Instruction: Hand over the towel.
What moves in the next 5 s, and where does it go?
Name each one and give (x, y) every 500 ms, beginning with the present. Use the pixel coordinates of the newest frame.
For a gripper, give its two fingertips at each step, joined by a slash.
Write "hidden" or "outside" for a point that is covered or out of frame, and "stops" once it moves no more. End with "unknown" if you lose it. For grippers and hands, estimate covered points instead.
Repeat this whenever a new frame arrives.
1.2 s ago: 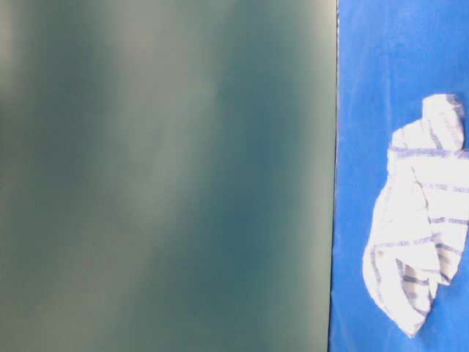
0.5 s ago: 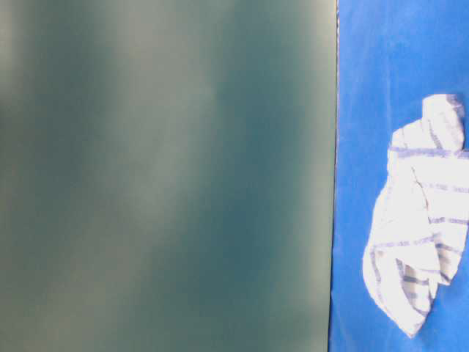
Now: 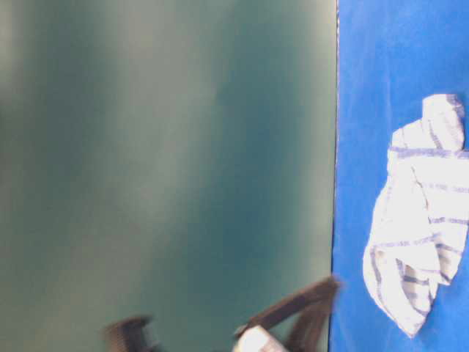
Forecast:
white towel with blue stripes: (419, 214) (421, 214) (394, 215) (315, 239) (260, 252) (263, 247) (260, 257) (252, 278) (251, 292) (241, 268) (246, 205)
left gripper: (337, 277)/(341, 285) (430, 278)/(412, 271) (363, 274)/(358, 271) (204, 276)/(198, 273) (90, 277)/(86, 275) (89, 276)/(86, 274) (89, 276)/(86, 274) (89, 277)/(85, 275) (90, 277)/(86, 275) (84, 288)/(85, 283) (78, 309)/(84, 305)
right gripper: outside outside outside outside outside outside (179, 129)/(186, 122) (202, 267)/(207, 256) (213, 293)/(215, 285) (211, 250)/(214, 245) (204, 186)/(208, 182)

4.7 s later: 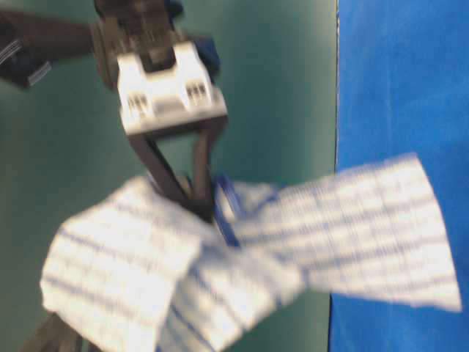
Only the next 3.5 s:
white towel with blue stripes: (234, 257) (253, 174) (271, 91) (381, 125) (433, 150) (435, 150) (427, 147) (427, 147)
left gripper: (79, 295)/(84, 289) (77, 317)/(84, 314) (76, 340)/(84, 340) (73, 343)/(83, 345) (88, 337)/(98, 339) stops
right gripper: (207, 227)/(210, 222) (203, 161)/(207, 157) (199, 96)/(203, 92) (336, 140)/(340, 136) (435, 169)/(432, 166) (442, 168)/(425, 164) (265, 144)/(271, 136) (138, 85)/(149, 81)

